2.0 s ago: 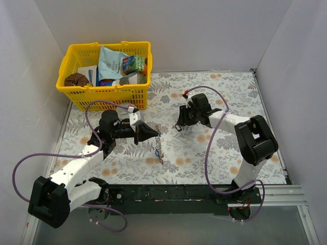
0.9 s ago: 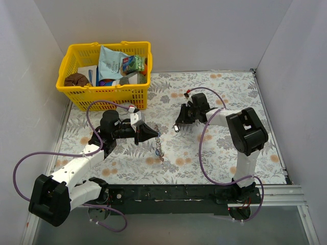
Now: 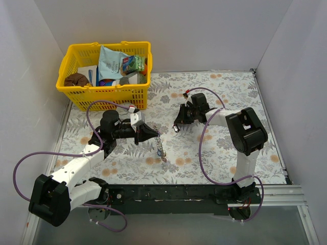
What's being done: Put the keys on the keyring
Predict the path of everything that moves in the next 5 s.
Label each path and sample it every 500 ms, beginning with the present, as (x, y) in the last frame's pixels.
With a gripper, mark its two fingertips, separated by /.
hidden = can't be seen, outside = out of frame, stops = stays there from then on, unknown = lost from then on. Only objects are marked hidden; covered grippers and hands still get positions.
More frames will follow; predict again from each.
key with black tag: (176, 128) (175, 128) (176, 125) (178, 120) (177, 125) (177, 136) (175, 129) (171, 124) (167, 134) (163, 138) (162, 138)
robot's right gripper: (175, 122)/(176, 122) (174, 123)/(175, 123) (176, 124)/(176, 124) (178, 116)/(178, 116) (177, 117)/(177, 117) (178, 136)/(178, 136) (175, 122)/(175, 122) (173, 121)/(173, 121) (166, 129)/(166, 129) (161, 135)/(161, 135) (160, 136)/(160, 136)

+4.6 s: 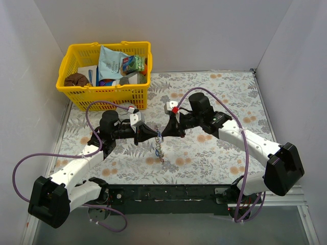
robot's right gripper: (161, 135)/(161, 135) (160, 135)/(160, 135) (159, 134)/(159, 134) (159, 131)/(159, 131) (158, 129)/(158, 129) (158, 128)/(158, 128) (160, 130)/(160, 130) (159, 131)/(159, 131) (164, 136)/(166, 125) (163, 136)/(163, 128) (159, 136)/(158, 131)

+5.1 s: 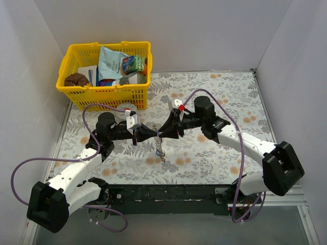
large metal keyring with keys: (158, 142) (158, 142) (160, 141) (163, 144) (165, 147) (166, 148) (166, 148) (166, 145) (166, 142) stops
key with black tag: (160, 139) (160, 139) (163, 137) (166, 140) (170, 142) (170, 142) (171, 141) (171, 139) (170, 134) stops
robot's left gripper: (157, 133)/(157, 134) (157, 134)/(157, 135) (157, 130)/(158, 139) (160, 125)/(161, 134) (167, 131)/(167, 136) (168, 135)/(167, 138) (168, 136)/(168, 137) (168, 135)/(168, 136) (167, 131)/(167, 132) (166, 127)/(166, 128) (168, 130)/(168, 131)
robot's right gripper: (158, 136)/(158, 131) (158, 135)/(158, 135) (160, 130)/(160, 130) (167, 136)/(167, 136) (168, 138)/(168, 138) (168, 138)/(168, 138) (168, 138)/(168, 138) (170, 134)/(170, 128) (176, 128)/(176, 121) (174, 130)/(174, 123) (172, 128)/(170, 123)

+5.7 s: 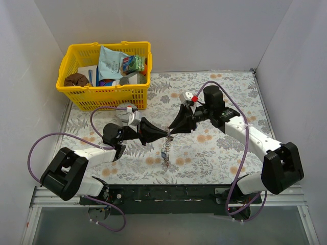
large metal keyring with keys: (167, 146) (166, 146) (165, 145) (164, 144) (164, 143) (164, 142) (164, 142) (164, 142) (163, 142) (164, 140) (165, 138)
robot's left gripper: (168, 133)/(168, 134) (168, 133)/(168, 134) (168, 134)/(168, 135) (168, 134)/(168, 135) (167, 133)/(167, 134) (166, 132)/(166, 133) (166, 131)/(166, 132) (165, 131)/(165, 132) (165, 131)/(165, 132) (164, 128)/(164, 135) (164, 114)/(166, 131)
robot's right gripper: (170, 132)/(168, 128) (170, 136)/(170, 136) (170, 137)/(170, 137) (167, 138)/(167, 138) (169, 139)/(167, 129) (169, 132)/(169, 127) (166, 133)/(165, 129) (165, 134)/(165, 129) (165, 134)/(165, 132) (165, 131)/(165, 131) (167, 126)/(167, 126)

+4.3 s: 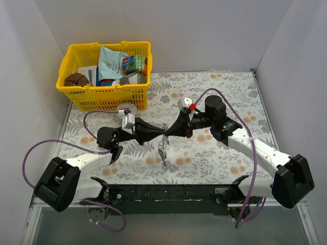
large metal keyring with keys: (163, 142) (165, 134) (166, 146) stops
key with black tag: (167, 139) (168, 131) (169, 142) stops
robot's left gripper: (165, 131)/(165, 132) (163, 113)/(165, 132) (166, 118)/(167, 130) (167, 125)/(168, 132) (167, 129)/(167, 134) (167, 133)/(167, 136) (167, 134)/(167, 137) (165, 127)/(166, 133) (164, 126)/(164, 132) (166, 130)/(166, 136) (167, 134)/(167, 135)
robot's right gripper: (165, 133)/(165, 133) (166, 126)/(166, 126) (167, 136)/(167, 136) stops

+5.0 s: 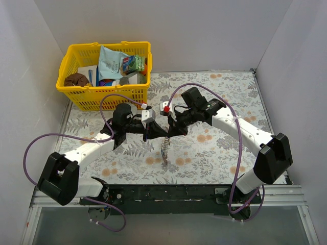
large metal keyring with keys: (165, 146) (166, 144) (166, 143) (166, 141) (166, 141) (166, 140) (159, 141) (166, 138) (166, 141) (164, 143) (163, 139)
robot's right gripper: (167, 136)/(167, 136) (171, 135)/(171, 129) (173, 131)/(173, 122) (169, 132)/(168, 126) (167, 132)/(167, 129) (167, 132)/(167, 132) (165, 136)/(165, 136) (171, 132)/(171, 124) (168, 131)/(168, 124) (165, 132)/(165, 128) (164, 132)/(164, 132)

